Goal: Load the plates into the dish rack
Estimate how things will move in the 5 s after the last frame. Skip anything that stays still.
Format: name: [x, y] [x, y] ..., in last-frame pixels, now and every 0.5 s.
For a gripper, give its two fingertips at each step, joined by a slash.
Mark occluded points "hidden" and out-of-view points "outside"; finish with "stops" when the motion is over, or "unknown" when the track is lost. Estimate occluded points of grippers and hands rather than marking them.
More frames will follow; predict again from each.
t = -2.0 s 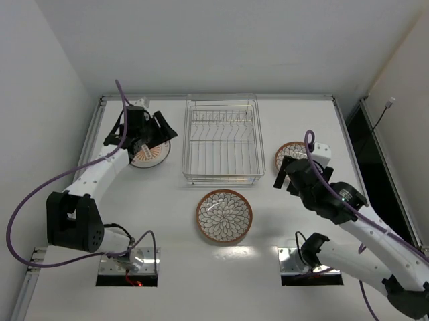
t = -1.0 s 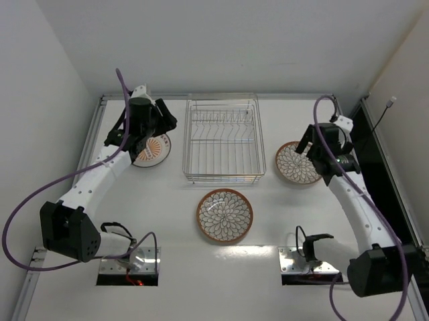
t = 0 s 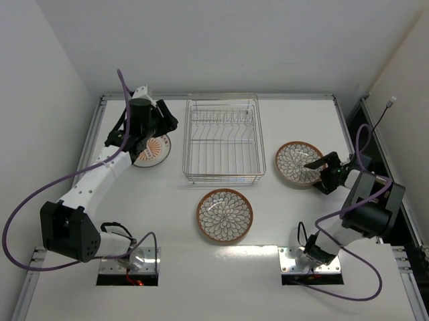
brown-rimmed petal-pattern plate: [300, 162] [307, 156] [295, 135] [273, 112] [254, 107] [257, 110] [261, 110] [258, 109] [256, 110] stops
robot's right gripper: [304, 166]/[311, 182] [308, 173]/[308, 175] [317, 137]/[318, 139] [288, 125]/[290, 126] [265, 112]/[267, 113] [266, 112]/[267, 112] [270, 113]/[272, 113] [264, 113]/[266, 113] [262, 113]/[263, 113] [260, 114]/[261, 114] [264, 111]/[265, 111]

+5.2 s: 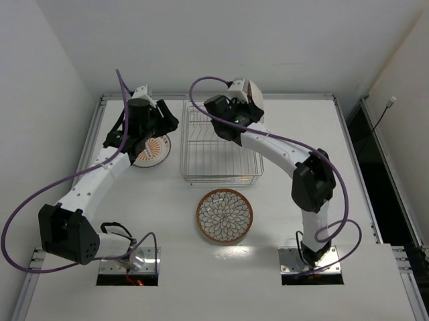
brown-rimmed petal-pattern plate: [255, 107] [253, 112] [256, 108] [257, 105] [255, 107] [250, 111] [248, 115] [247, 119] [247, 121] stops
wire dish rack: [221, 140] [221, 140] [221, 140] [221, 140] [221, 140] [221, 140] [222, 140] [223, 141] [225, 143] [227, 144] [228, 145]
robot's left gripper: [164, 125]/[177, 121] [164, 125]/[177, 121] [164, 125]/[177, 121] [164, 125]/[177, 121] [164, 125]/[177, 121] [164, 125]/[177, 121] [164, 125]/[177, 121] [164, 125]/[177, 121] [162, 124]/[175, 120] [159, 129]/[172, 125] [150, 140]/[165, 136]
robot's right gripper: [262, 110]/[264, 110] [260, 114]/[262, 114] [265, 110]/[267, 110] [265, 110]/[266, 110] [262, 110]/[264, 110] [255, 114]/[257, 114] [250, 115]/[253, 115] [245, 120]/[257, 121] [249, 128]/[269, 131] [240, 127]/[261, 129] [243, 128]/[265, 130]

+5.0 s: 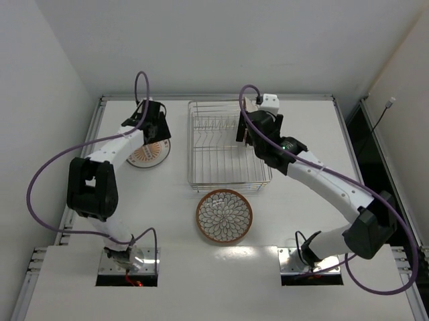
white plate with orange sunburst: [149, 148] [148, 148] [147, 148] [143, 148] [135, 150] [142, 147] [161, 132] [191, 107] [217, 100] [229, 110] [237, 115]
robot's left gripper: [151, 141]/[165, 137] [154, 152]/[168, 150] [159, 155]/[173, 155] [155, 153]/[164, 154] [153, 154]/[155, 155] [153, 152]/[155, 152] [171, 118]/[173, 118] [189, 89]/[191, 89] [210, 95]/[211, 95] [221, 95]/[221, 95] [232, 105]/[233, 104]
robot's right gripper: [244, 128]/[265, 130] [250, 131]/[271, 133] [253, 130]/[274, 132] [257, 129]/[278, 132] [260, 130]/[281, 133] [261, 129]/[282, 133] [265, 131]/[286, 135] [268, 130]/[289, 135] [274, 131]/[295, 136] [277, 133]/[298, 138] [277, 134]/[297, 139]

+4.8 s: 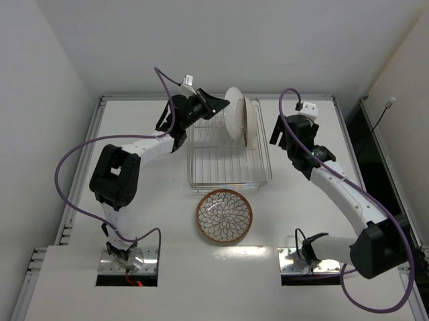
white plate with orange sunburst: [235, 114] [239, 116] [241, 117] [244, 121] stops
robot's left gripper: [228, 102]/[229, 101] [235, 104]/[236, 103] [240, 105]/[242, 104] [246, 107]/[247, 107] [246, 109]/[252, 108] [244, 110]/[258, 109] [217, 84]/[243, 87] [195, 103]/[225, 109] [166, 104]/[199, 104] [164, 106]/[196, 105] [164, 107]/[196, 106]
robot's right gripper: [278, 134]/[298, 139] [277, 134]/[298, 139] [278, 135]/[298, 140] [279, 135]/[299, 140] [280, 135]/[300, 141] [278, 136]/[298, 141] [282, 129]/[302, 134] [267, 180]/[281, 184] [257, 209]/[268, 216] [245, 214]/[257, 220] [246, 216]/[251, 219]

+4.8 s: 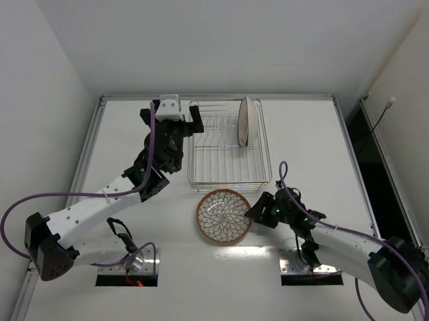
brown-rimmed petal-pattern plate: [225, 216] [223, 215] [235, 218] [250, 182] [250, 142] [245, 122] [240, 102] [237, 108] [231, 114] [227, 120] [229, 122]
robot's left gripper: [164, 106]/[196, 105] [163, 106]/[196, 105] [162, 107]/[194, 106] [160, 107]/[193, 105] [159, 108]/[192, 106] [157, 108]/[189, 106] [155, 109]/[188, 106] [153, 109]/[186, 106] [150, 110]/[183, 106] [148, 113]/[181, 109] [147, 112]/[179, 107]
robot's right gripper: [245, 215]/[253, 219] [244, 216]/[245, 217] [257, 219]/[258, 219] [286, 192]/[287, 193] [267, 136]/[269, 136] [240, 102]/[242, 101] [249, 99]/[250, 99] [241, 104]/[242, 103] [234, 105]/[235, 105] [225, 113]/[226, 112] [226, 114]/[228, 111]

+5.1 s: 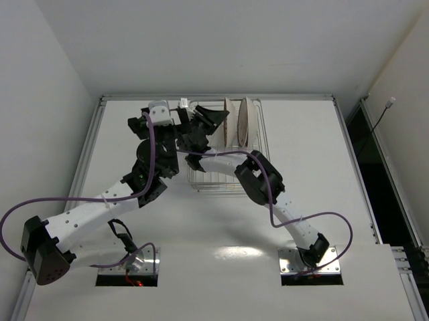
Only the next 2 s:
robot's right gripper: [226, 114]/[228, 111] [226, 102]/[235, 94] [270, 87]/[287, 76] [335, 95]/[363, 95] [342, 96]/[364, 98]

